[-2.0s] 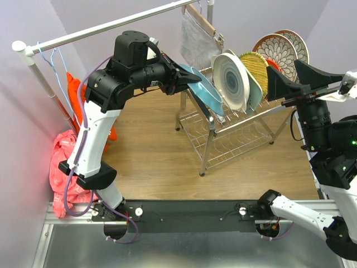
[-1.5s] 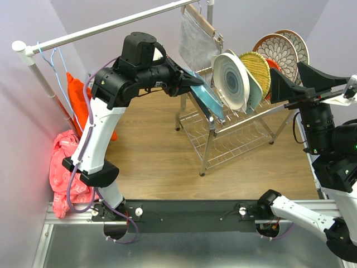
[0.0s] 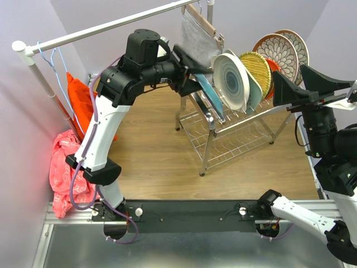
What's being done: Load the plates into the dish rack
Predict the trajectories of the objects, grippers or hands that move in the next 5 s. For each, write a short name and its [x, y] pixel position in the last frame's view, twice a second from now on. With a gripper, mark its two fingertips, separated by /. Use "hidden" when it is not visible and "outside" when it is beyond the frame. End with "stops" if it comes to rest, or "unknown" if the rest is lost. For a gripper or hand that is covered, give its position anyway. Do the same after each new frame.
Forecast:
robot's left gripper: [205, 85]/[212, 69] [210, 82]/[218, 64] [213, 81]/[221, 62] [215, 80]/[222, 61] [216, 80]/[223, 62] [215, 80]/[223, 62] [216, 80]/[223, 61] [215, 80]/[222, 61] [214, 81]/[221, 62] [211, 83]/[218, 65] [211, 84]/[217, 66]
robot's right gripper: [276, 68]/[301, 63] [276, 69]/[302, 64] [275, 71]/[300, 65] [258, 82]/[282, 70] [226, 101]/[243, 82] [220, 97]/[234, 81] [220, 94]/[232, 81] [220, 94]/[224, 88] [221, 92]/[222, 91] [221, 89]/[221, 89] [225, 77]/[225, 76]

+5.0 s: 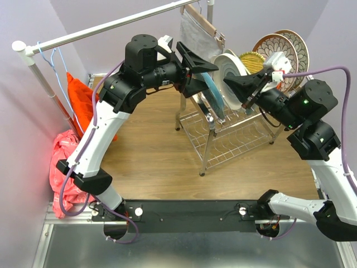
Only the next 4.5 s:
blue plate: [210, 93] [206, 95] [204, 95] stops
robot's left gripper: [211, 84]/[218, 66] [203, 91]/[210, 73] [198, 95]/[204, 77] [192, 97]/[198, 80] [175, 97]/[182, 83] [151, 84]/[159, 77] [125, 63]/[142, 60] [124, 62]/[148, 60] [124, 66]/[149, 65] [122, 70]/[147, 67]
robot's right gripper: [225, 77]/[225, 76] [228, 80]/[233, 74] [230, 85]/[242, 70] [237, 85]/[252, 68] [250, 79]/[274, 62] [267, 68]/[298, 57] [290, 39]/[326, 41] [266, 8]/[300, 13] [285, 13]/[319, 23] [320, 15]/[356, 30]

